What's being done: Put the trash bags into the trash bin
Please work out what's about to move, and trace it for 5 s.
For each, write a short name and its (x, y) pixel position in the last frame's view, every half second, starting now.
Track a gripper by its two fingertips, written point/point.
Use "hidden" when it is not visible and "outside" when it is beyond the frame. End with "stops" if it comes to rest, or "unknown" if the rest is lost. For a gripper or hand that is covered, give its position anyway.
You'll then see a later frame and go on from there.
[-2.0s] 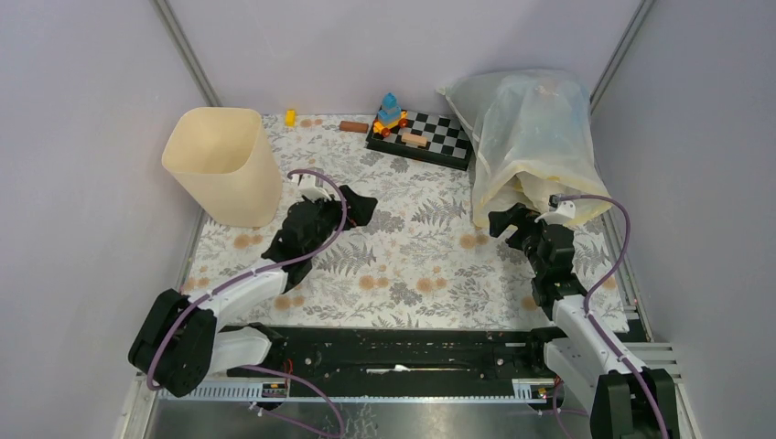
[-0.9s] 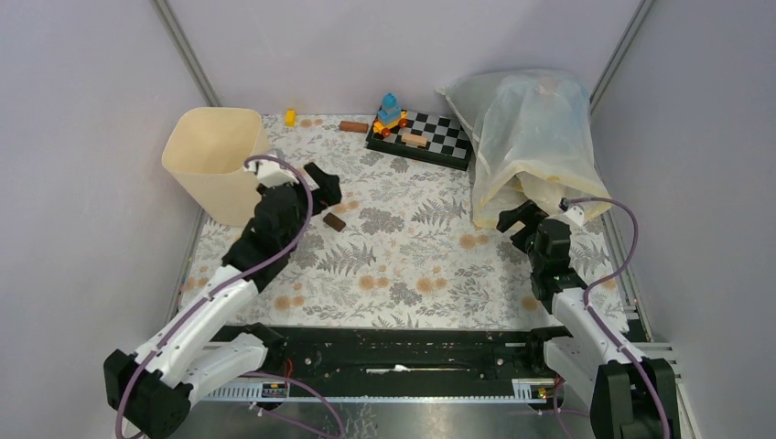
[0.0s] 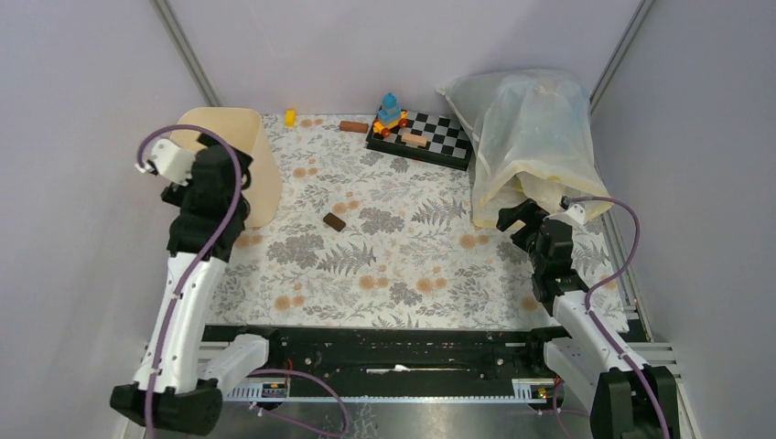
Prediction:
beige trash bin: (226, 164) (228, 164) (235, 143) (331, 131) (412, 174) (403, 185) (392, 182) stops
robot's left gripper: (206, 187)/(229, 152) (200, 200)/(206, 167) (218, 187)/(218, 187) (281, 150)/(281, 150) (373, 192)/(373, 192) (361, 193)/(361, 193) (345, 187)/(349, 186) (344, 183)/(367, 178) (343, 203)/(371, 198) (318, 195)/(348, 189) (308, 194)/(341, 189)
robot's right gripper: (502, 210)/(527, 226) (498, 212)/(523, 228) (499, 211)/(524, 227) (498, 211)/(523, 227) (494, 213)/(520, 226) (494, 212)/(519, 226) (488, 212)/(513, 222) (488, 211)/(514, 222) (503, 210)/(527, 222) (517, 218)/(540, 238) (536, 187)/(557, 212)

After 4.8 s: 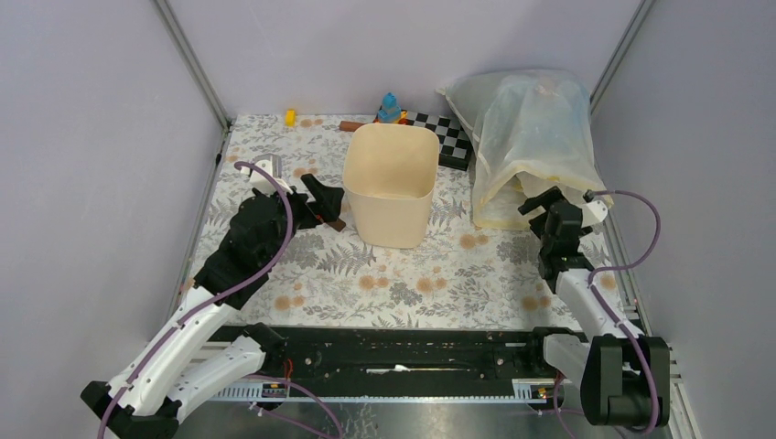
beige trash bin: (392, 183) (392, 183) (392, 183) (392, 183) (392, 181) (392, 172) (393, 164) stops
white trash bag with yellow rim: (542, 187) (540, 183) (518, 191) (487, 194) (475, 184) (480, 197) (485, 212) (484, 224) (479, 231) (472, 234) (466, 242)
robot's left gripper: (309, 194)/(341, 188) (306, 193)/(340, 188) (321, 196)/(354, 194) (370, 206)/(395, 212) (404, 220)/(427, 232) (402, 219)/(430, 228) (394, 217)/(422, 229) (426, 231)/(441, 252) (440, 236)/(456, 258) (450, 237)/(462, 252) (442, 237)/(442, 237)
robot's right gripper: (530, 200)/(551, 224) (540, 184)/(560, 209) (548, 195)/(548, 195) (502, 216)/(502, 216) (506, 207)/(506, 207) (508, 210)/(508, 210) (507, 224)/(507, 225) (506, 232)/(506, 232) (500, 237)/(501, 237) (497, 243)/(497, 243) (496, 228)/(515, 250)

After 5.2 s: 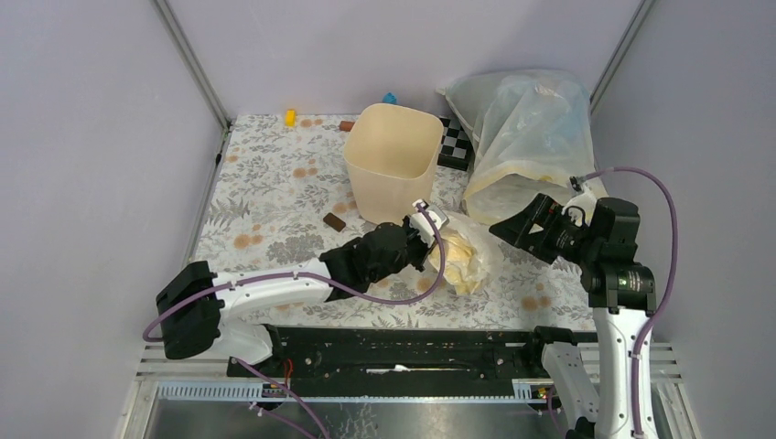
white trash bag with yellow rim: (464, 252) (465, 259) (467, 259) (485, 250) (502, 240) (482, 236) (466, 232) (466, 232) (466, 233) (465, 233) (459, 238)
robot's left gripper: (440, 237)/(440, 237) (445, 239)/(445, 239) (441, 237)/(441, 237) (402, 212)/(402, 212) (405, 220)/(412, 225) (426, 231)/(444, 250) (417, 222)/(437, 232) (427, 227)/(447, 233) (414, 232)/(434, 230) (424, 232)/(437, 229) (424, 223)/(424, 223)
robot's right gripper: (491, 227)/(513, 239) (479, 234)/(496, 235) (478, 238)/(478, 238) (516, 216)/(516, 216) (512, 215)/(512, 215) (498, 208)/(498, 208) (490, 200)/(490, 200) (487, 199)/(487, 199) (486, 204)/(486, 204) (484, 205)/(484, 205) (472, 211)/(486, 216)

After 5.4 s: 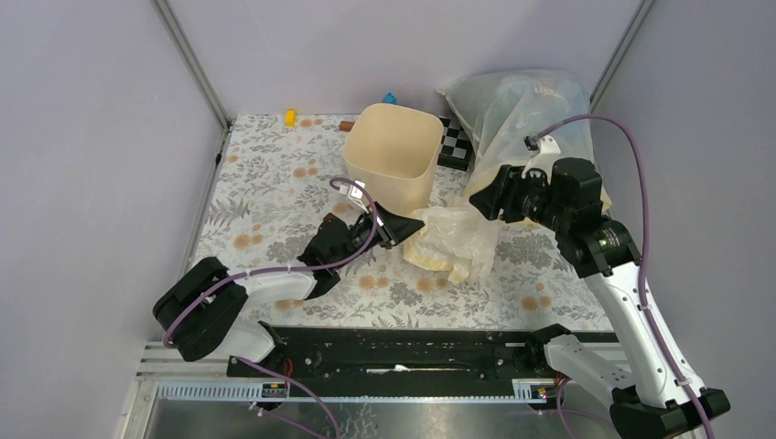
white trash bag with yellow rim: (455, 241) (439, 240) (422, 238) (425, 245) (428, 251) (433, 243) (433, 240) (426, 249) (411, 241) (406, 249) (415, 259)
robot's left gripper: (423, 221)/(423, 221) (400, 205)/(400, 205) (390, 214)/(390, 214) (404, 220)/(404, 220) (409, 221)/(409, 221) (380, 200)/(391, 193) (377, 223)/(394, 229) (373, 235)/(398, 249) (385, 211)/(385, 211) (379, 228)/(379, 228) (399, 237)/(399, 237)
robot's right gripper: (470, 198)/(487, 196) (412, 245)/(424, 231) (377, 273)/(398, 252) (383, 247)/(403, 235) (412, 229)/(414, 229) (438, 204)/(438, 204) (441, 197)/(441, 197) (433, 205)/(433, 205) (468, 207)/(471, 207) (460, 227)/(498, 220) (409, 236)/(437, 211)

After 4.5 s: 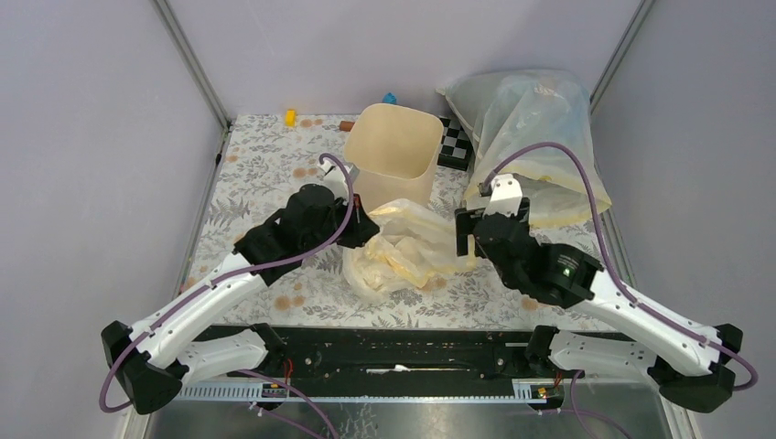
white trash bag with yellow rim: (406, 249) (415, 259) (417, 251) (426, 249) (445, 248) (509, 251) (484, 255) (445, 256) (432, 256) stops
robot's left gripper: (379, 227)/(379, 227) (398, 237)/(398, 237) (368, 233)/(393, 237) (346, 251)/(375, 250) (360, 240)/(360, 240) (353, 239)/(372, 237) (362, 241)/(381, 245) (354, 242)/(375, 245) (361, 248)/(381, 249) (374, 254)/(395, 253) (367, 236)/(367, 236)
robot's right gripper: (461, 227)/(499, 219) (409, 236)/(438, 210) (437, 211)/(438, 211) (455, 215)/(457, 215) (485, 213)/(487, 213) (510, 202)/(512, 202) (471, 186)/(473, 186) (471, 210)/(471, 210) (468, 212)/(468, 212) (468, 219)/(468, 219) (503, 216)/(503, 216)

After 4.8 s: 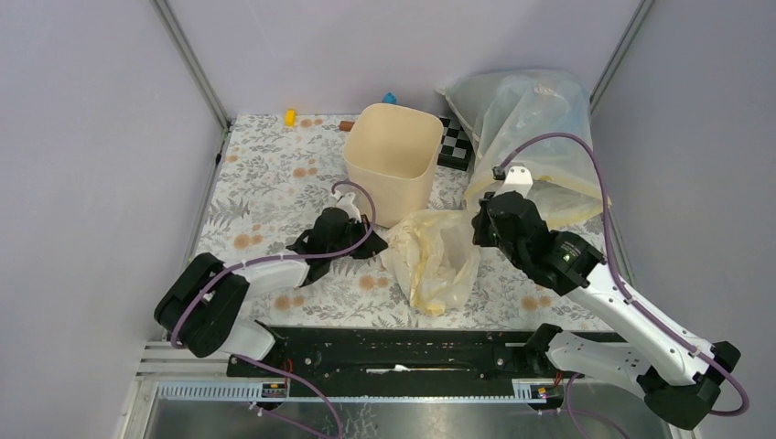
robot's left gripper: (387, 244)/(387, 244) (349, 243)/(349, 243) (349, 237)/(349, 237) (349, 240)/(349, 240) (352, 240)/(352, 240) (351, 240)/(351, 240) (351, 248)/(351, 248) (343, 246)/(348, 245) (364, 239)/(384, 244) (397, 242)/(423, 251) (397, 240)/(397, 240)
robot's right gripper: (475, 219)/(475, 219) (527, 208)/(546, 214) (469, 219)/(507, 217) (434, 232)/(460, 236) (416, 231)/(434, 245) (432, 229)/(432, 229) (463, 193)/(463, 193) (471, 200)/(471, 200) (433, 196)/(433, 196) (421, 198)/(421, 198) (426, 201)/(448, 207)

